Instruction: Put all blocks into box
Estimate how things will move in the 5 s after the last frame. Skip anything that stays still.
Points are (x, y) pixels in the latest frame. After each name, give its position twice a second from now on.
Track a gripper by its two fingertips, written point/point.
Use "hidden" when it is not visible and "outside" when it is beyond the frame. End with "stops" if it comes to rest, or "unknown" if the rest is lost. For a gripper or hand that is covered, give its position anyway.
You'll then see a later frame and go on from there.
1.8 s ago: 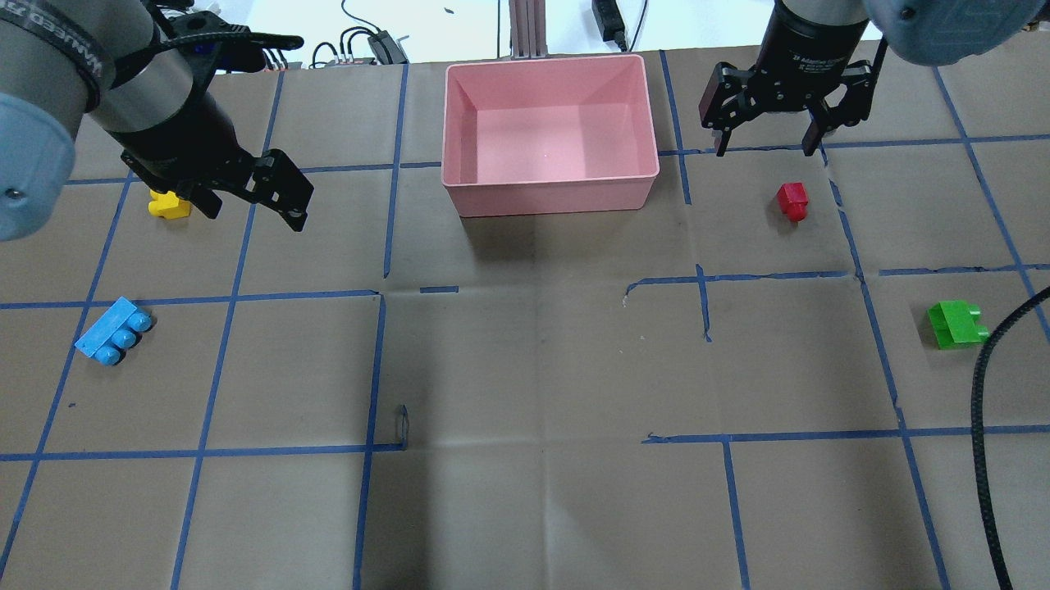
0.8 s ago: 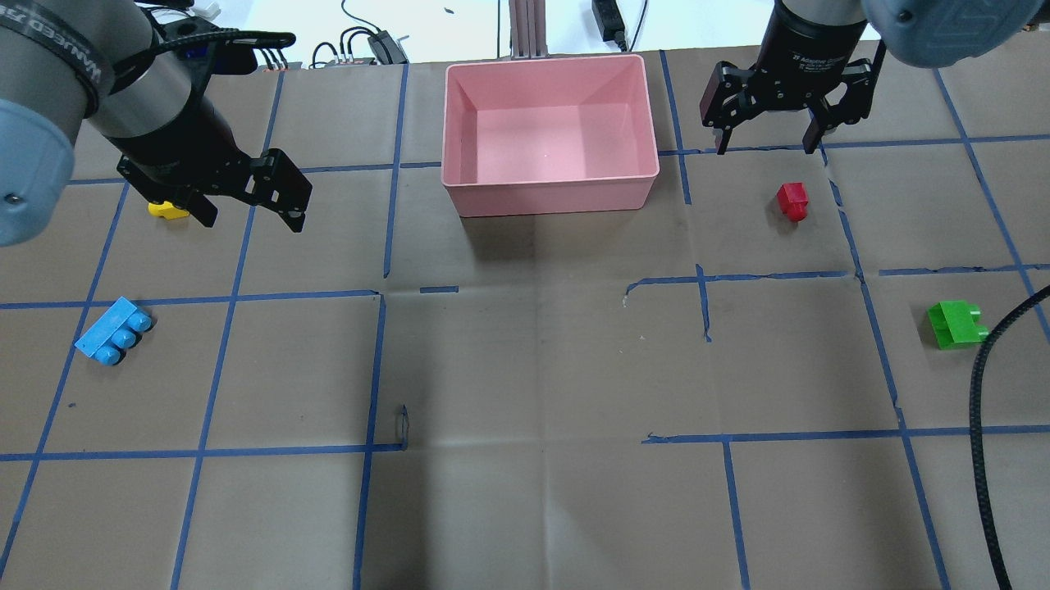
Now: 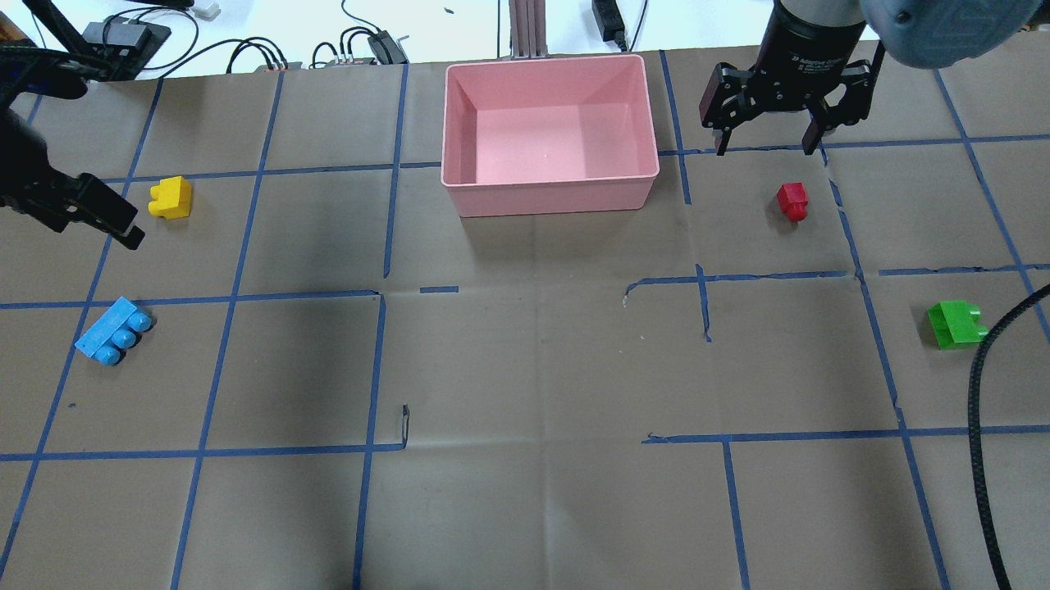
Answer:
robot's left gripper: (70, 228)/(139, 244) outside/(30, 280) outside/(34, 288) (47, 272)/(89, 298) (88, 289)/(128, 313) (112, 307)/(149, 331) (106, 321)/(141, 347) (103, 320)/(138, 346) (105, 317)/(139, 343) (114, 319)/(140, 339) (114, 318)/(137, 335)
robot's right gripper: (721, 151)/(801, 151) (724, 153)/(804, 153) (811, 135)/(893, 139) (916, 131)/(995, 128) (957, 161)/(1026, 151) (938, 253)/(1002, 247) (950, 294)/(1014, 290) (939, 305)/(1001, 300) (929, 316)/(989, 311) (932, 322)/(992, 316) (941, 326)/(980, 322)

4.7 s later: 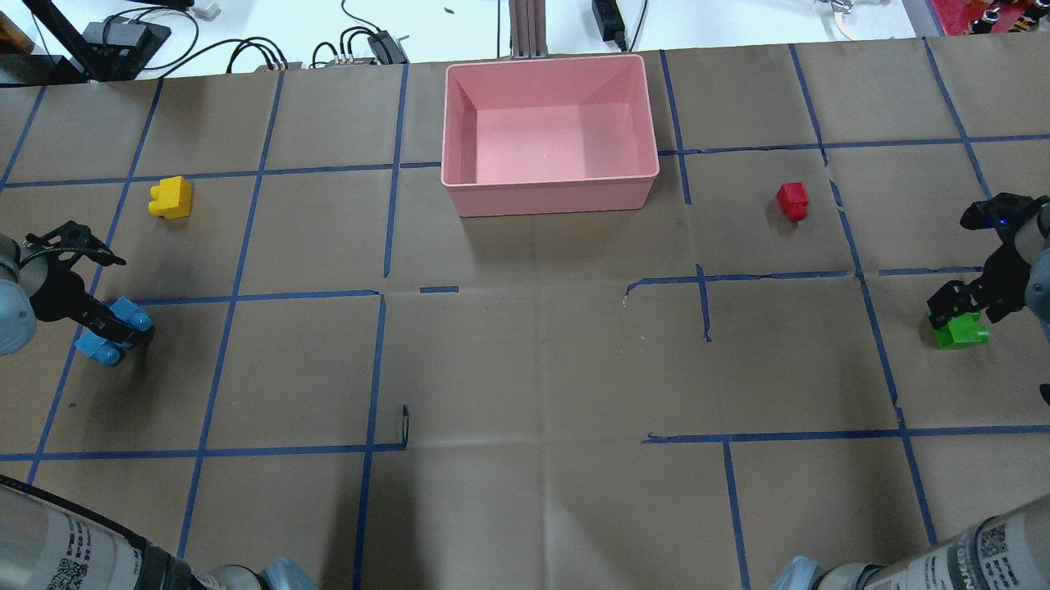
blue block: (113, 331) (108, 326) (108, 259) (172, 175) (326, 119) (443, 108) (481, 128) (481, 166) stops
green block: (958, 326) (961, 328) (1002, 267) (999, 143) (892, 61) (773, 22) (697, 25) (665, 29) (608, 43) (563, 57) (555, 79)
robot's left gripper: (116, 320)/(139, 337) (110, 313)/(134, 331) (109, 247)/(138, 262) (171, 164)/(207, 171) (320, 103)/(358, 100) (439, 108)/(475, 98) (463, 121)/(503, 108) (453, 103)/(507, 82) (347, 77)/(406, 64) (214, 86)/(271, 83) (125, 127)/(179, 126)
robot's right gripper: (935, 324)/(989, 319) (944, 325)/(984, 321) (978, 264)/(1021, 256) (971, 142)/(1016, 124) (863, 59)/(903, 35) (742, 18)/outside (675, 23)/(710, 5) (650, 26)/(684, 10) (577, 41)/(612, 28) (541, 51)/(576, 39) (535, 59)/(588, 41)

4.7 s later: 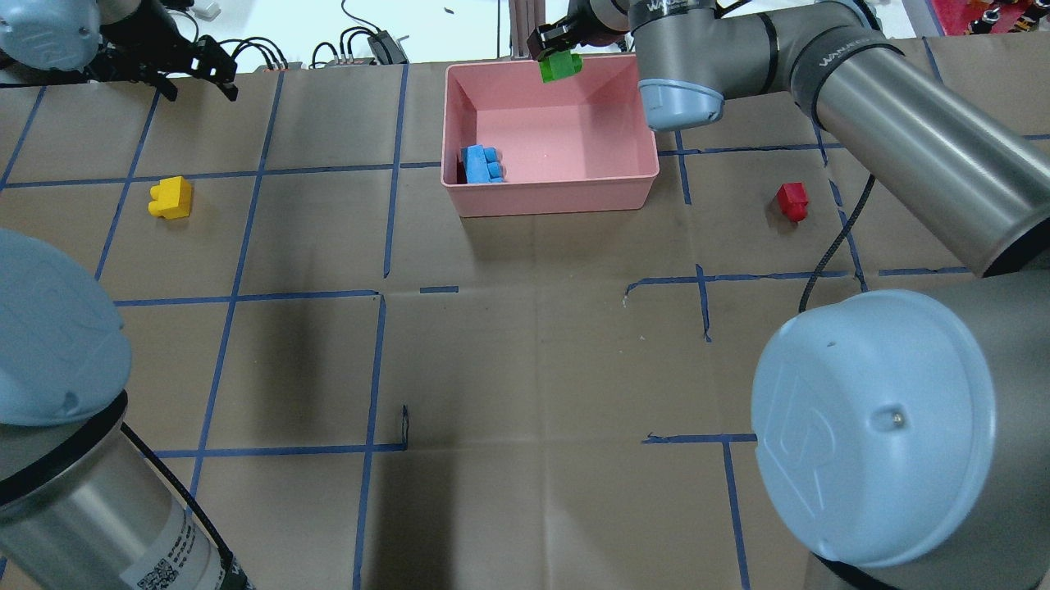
green block: (559, 64) (552, 87) (545, 110) stops
yellow block: (171, 198) (171, 198) (171, 198) (171, 198) (171, 198) (164, 194) (164, 168) (227, 110) (375, 93) (481, 124) (512, 157)
robot's left gripper: (176, 97)/(232, 97) (116, 143)/(168, 140) (120, 174)/(169, 169) (135, 192)/(183, 187) (145, 199)/(189, 195) (148, 200)/(184, 197) (138, 172)/(172, 171) (195, 102)/(233, 103) (368, 90)/(408, 88) (469, 120)/(506, 118) (468, 116)/(518, 113)
robot's right gripper: (538, 55)/(578, 41) (541, 58)/(594, 40) (627, 63)/(685, 44) (711, 104)/(773, 93) (748, 163)/(807, 156) (766, 197)/(824, 193) (777, 207)/(835, 205) (765, 207)/(821, 206) (764, 208)/(812, 207) (778, 211)/(811, 210) (789, 205)/(811, 204)

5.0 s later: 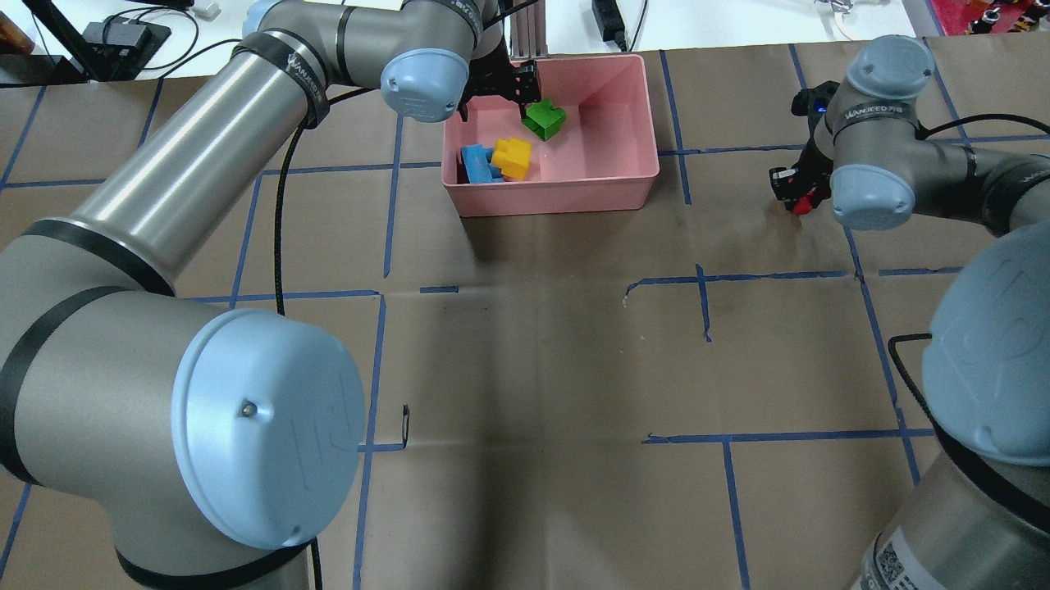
yellow block: (512, 157) (525, 161) (533, 164) stops
red block: (799, 197) (768, 145) (700, 90) (594, 67) (566, 116) (584, 125) (603, 134) (615, 139) stops
robot's left gripper: (468, 116)/(518, 113) (415, 89)/(478, 87) (308, 116)/(380, 122) (266, 172)/(343, 179) (251, 180)/(328, 189) stops
robot's right gripper: (789, 205)/(811, 204) (785, 174)/(807, 172) (686, 94)/(705, 91) (567, 63)/(586, 58) (546, 73)/(581, 63) (555, 82)/(607, 69) (610, 109)/(672, 99) (655, 173)/(740, 167) (719, 260)/(809, 248) (718, 258)/(806, 250) (705, 255)/(792, 249)

